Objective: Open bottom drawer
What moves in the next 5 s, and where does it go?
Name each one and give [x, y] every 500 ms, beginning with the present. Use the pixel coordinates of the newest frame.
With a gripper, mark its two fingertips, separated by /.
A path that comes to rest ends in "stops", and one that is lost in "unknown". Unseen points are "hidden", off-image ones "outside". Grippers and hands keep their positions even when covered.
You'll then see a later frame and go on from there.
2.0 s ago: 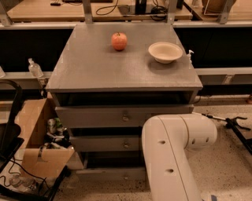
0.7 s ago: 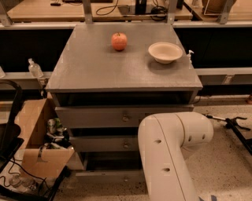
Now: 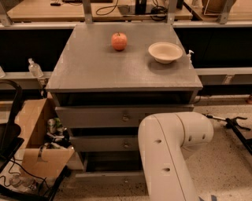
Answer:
robot gripper: [152, 171]/[156, 171] [152, 171]/[156, 171] [152, 171]/[156, 171] [152, 171]/[156, 171] [152, 171]/[156, 171] [152, 171]/[156, 171] [152, 171]/[156, 171] [151, 171]/[156, 171] [150, 174]/[154, 174] [149, 176]/[154, 176] [149, 177]/[154, 177]

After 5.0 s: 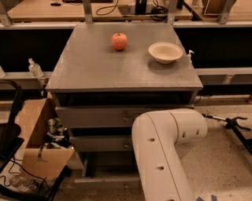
robot gripper: [149, 177]/[154, 177] [149, 177]/[154, 177] [149, 177]/[154, 177] [149, 177]/[154, 177] [149, 177]/[154, 177] [150, 175]/[155, 175] [158, 174]/[162, 174] [163, 173]/[168, 173] [160, 173]/[165, 173] [154, 173]/[158, 173] [146, 173]/[151, 173]

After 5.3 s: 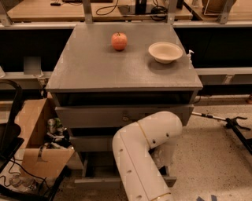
grey wooden drawer: [126, 174] [126, 174] [126, 174] [126, 175] [126, 177] [126, 178] [126, 181] [126, 182] stops
robot gripper: [143, 173]/[148, 173] [143, 174]/[147, 174] [142, 174]/[146, 174] [143, 178]/[147, 178] [143, 181]/[147, 181] [142, 184]/[147, 184] [144, 187]/[148, 187] [145, 190]/[149, 190] [146, 192]/[150, 192] stops

